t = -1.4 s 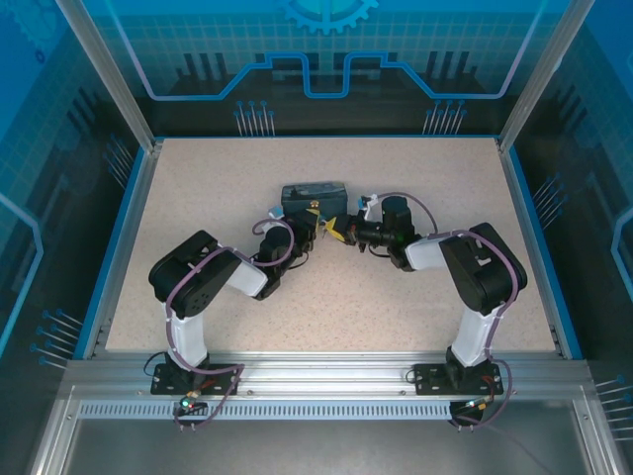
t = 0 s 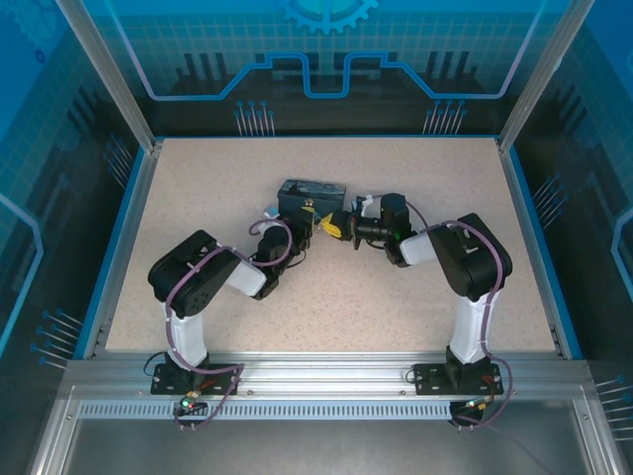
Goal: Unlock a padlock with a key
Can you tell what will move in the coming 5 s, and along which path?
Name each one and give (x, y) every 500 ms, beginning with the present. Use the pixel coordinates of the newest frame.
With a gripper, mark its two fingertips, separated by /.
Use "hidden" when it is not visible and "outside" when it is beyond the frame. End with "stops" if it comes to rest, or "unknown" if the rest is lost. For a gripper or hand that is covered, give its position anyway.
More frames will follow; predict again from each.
blue Starry Night tin box: (311, 201) (311, 201) (311, 201) (312, 201) (313, 203) (315, 205) (316, 207) (318, 209) (315, 205) (317, 207) (320, 210)
small blue padlock: (315, 219) (314, 219) (313, 219) (313, 219) (317, 221) (321, 223) (325, 225) (329, 228) (322, 224) (327, 226) (333, 228)
small silver keys on ring: (319, 226) (318, 226) (317, 226) (317, 226) (322, 228) (326, 230) (330, 232) (334, 235) (323, 234) (331, 234) (338, 235)
robot's left gripper: (311, 210)/(311, 208) (313, 209)/(313, 207) (315, 212)/(315, 210) (307, 209)/(307, 207) (309, 209)/(309, 207) (316, 215)/(316, 213) (321, 216)/(321, 215) (325, 220)/(325, 218) (319, 216)/(319, 214) (323, 218)/(323, 216) (328, 222)/(328, 221)
robot's right gripper: (323, 220)/(323, 220) (327, 219)/(327, 219) (328, 222)/(328, 222) (319, 218)/(319, 218) (322, 219)/(322, 219) (329, 226)/(329, 226) (334, 228)/(334, 228) (338, 231)/(338, 231) (326, 229)/(326, 229) (333, 230)/(333, 230) (343, 229)/(343, 229)

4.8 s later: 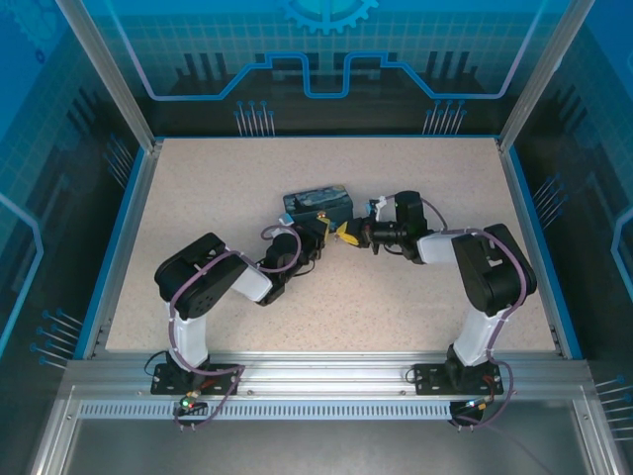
small blue padlock: (330, 227) (333, 229) (333, 229) (318, 238) stops
small silver keys on ring: (335, 235) (339, 234) (338, 234) (334, 234) (334, 234) (328, 235) (322, 237) (321, 239) (322, 237) (322, 232) (321, 230)
robot's left gripper: (326, 220)/(326, 219) (327, 223)/(327, 222) (328, 224)/(328, 220) (332, 226)/(333, 221) (326, 231)/(328, 222) (313, 221)/(319, 213) (316, 222)/(322, 217) (320, 221)/(321, 220) (321, 219)/(321, 219) (321, 217)/(321, 217) (322, 214)/(322, 213)
robot's right gripper: (340, 230)/(340, 230) (343, 228)/(343, 228) (341, 229)/(341, 229) (336, 230)/(336, 230) (335, 230)/(335, 230) (337, 228)/(337, 228) (323, 234)/(323, 234) (322, 233)/(322, 233) (324, 228)/(326, 230) (324, 224)/(326, 227) (326, 222)/(326, 223)

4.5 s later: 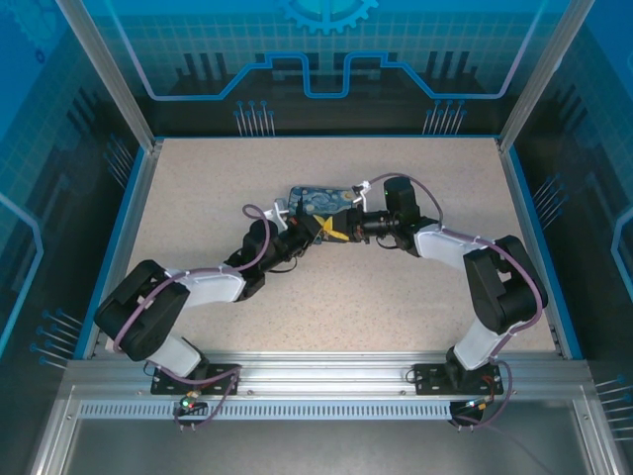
small silver keys on ring: (322, 232) (321, 230) (330, 226) (335, 220) stops
robot's left gripper: (321, 217)/(321, 217) (322, 214)/(322, 213) (306, 222)/(311, 213) (302, 243)/(314, 241) (305, 247)/(318, 250) (307, 236)/(322, 240) (316, 231)/(332, 235) (315, 225)/(329, 226) (317, 226)/(330, 226) (318, 227)/(329, 225) (318, 224)/(326, 222)
robot's right gripper: (324, 224)/(326, 227) (326, 222)/(326, 223) (333, 221)/(333, 221) (340, 210)/(340, 210) stops

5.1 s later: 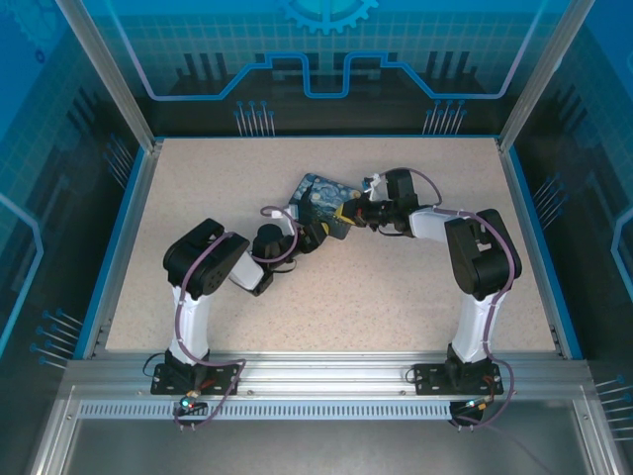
small blue padlock: hidden hidden hidden hidden hidden hidden hidden (328, 219) (332, 209) stops
small silver keys on ring: (334, 217) (334, 217) (334, 217) (334, 217) (334, 217) (334, 217) (337, 216) (346, 218) (351, 239) (349, 230) (347, 224)
robot's left gripper: (317, 224)/(326, 222) (316, 227)/(325, 224) (316, 225)/(324, 223) (316, 225)/(322, 223) (316, 226)/(320, 225) (317, 225)/(320, 225) (319, 225)/(321, 224) (326, 215)/(327, 214) (328, 205)/(328, 203) stops
robot's right gripper: (339, 212)/(339, 212) (339, 212)/(339, 212) (339, 212)/(339, 212) (339, 212)/(339, 212) (338, 212)/(338, 212) (338, 211)/(338, 211) (341, 210)/(341, 210) (353, 218)/(353, 218) (355, 233)/(355, 233) (353, 226)/(353, 226) (351, 219)/(351, 219)

